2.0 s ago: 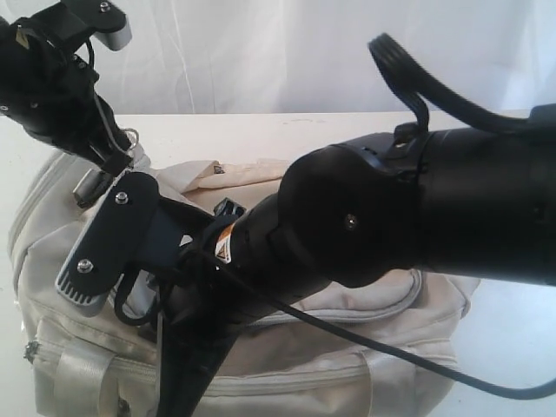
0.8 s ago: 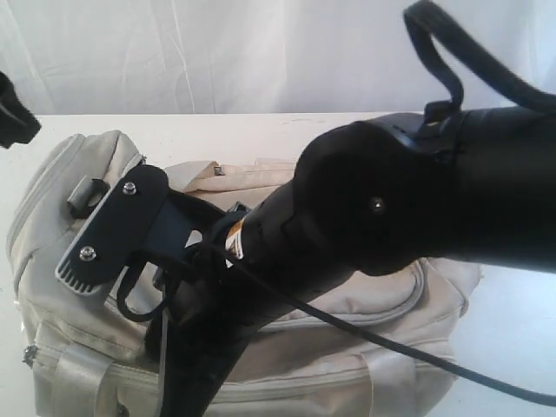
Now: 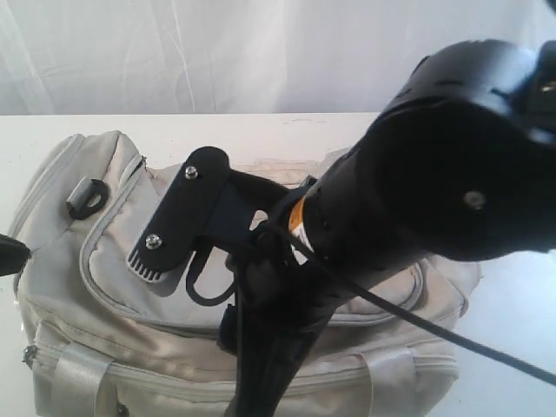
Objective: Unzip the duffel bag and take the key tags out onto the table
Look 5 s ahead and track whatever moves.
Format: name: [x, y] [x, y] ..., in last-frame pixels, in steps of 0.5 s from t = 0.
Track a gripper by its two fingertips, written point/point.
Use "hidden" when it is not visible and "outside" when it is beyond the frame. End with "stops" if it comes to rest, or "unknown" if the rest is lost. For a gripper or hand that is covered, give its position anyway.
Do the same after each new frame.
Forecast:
beige duffel bag: [238, 284] [238, 284] [240, 278] [242, 269] [242, 260] [242, 266] stops
robot's left gripper: [18, 252]/[22, 254] [23, 244]/[27, 246] [27, 243]/[30, 245] [28, 243]/[31, 245] [37, 245]/[41, 247] [42, 249]/[45, 251] [49, 247]/[52, 250] stops
robot's right gripper: [229, 355]/[250, 294] [225, 304]/[226, 301] [256, 179]/[257, 177] [268, 94]/[270, 92] [288, 81]/[289, 79] [277, 61]/[302, 44] [260, 149]/[261, 149] [226, 161]/[226, 160] [181, 240]/[191, 228] [187, 246]/[211, 216] [193, 276]/[218, 246]

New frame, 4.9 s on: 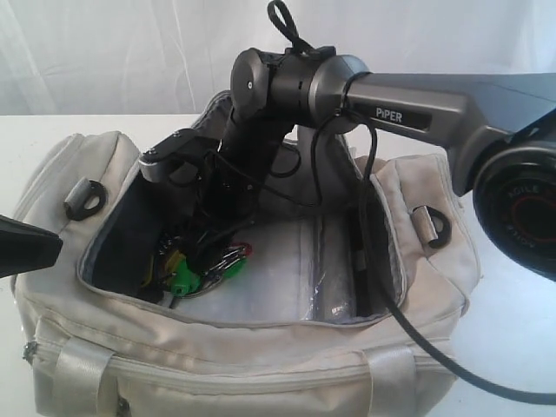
bunch of colourful key tags: [193, 268] [193, 267] [194, 270] [194, 269] [205, 224] [260, 183] [439, 98] [499, 195] [504, 275] [485, 311] [484, 316]
robot's right gripper: [190, 270]/[215, 241] [186, 260]/[214, 233] [183, 263]/[212, 240] [194, 257]/[202, 251] [198, 189]/[206, 183] [245, 149]/[254, 142] [432, 53]/[446, 45] outside [514, 232]/[527, 226] [445, 265]/[456, 261] [432, 281]/[443, 278]

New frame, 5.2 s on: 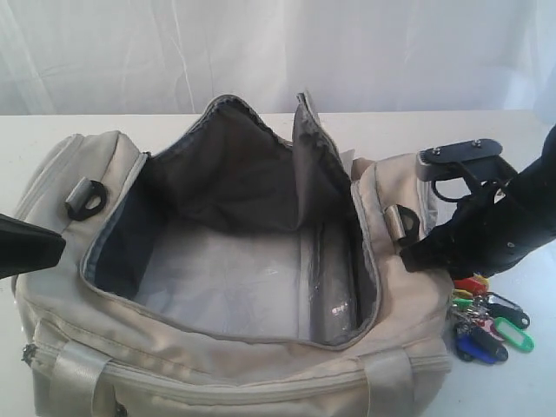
robot's left gripper: [55, 246]/[58, 248] [54, 246]/[56, 248] [53, 247]/[55, 250] [51, 246]/[53, 248] outside outside outside outside outside outside outside
robot's right gripper: [422, 274]/[449, 267] [479, 256]/[533, 242] outside outside stops

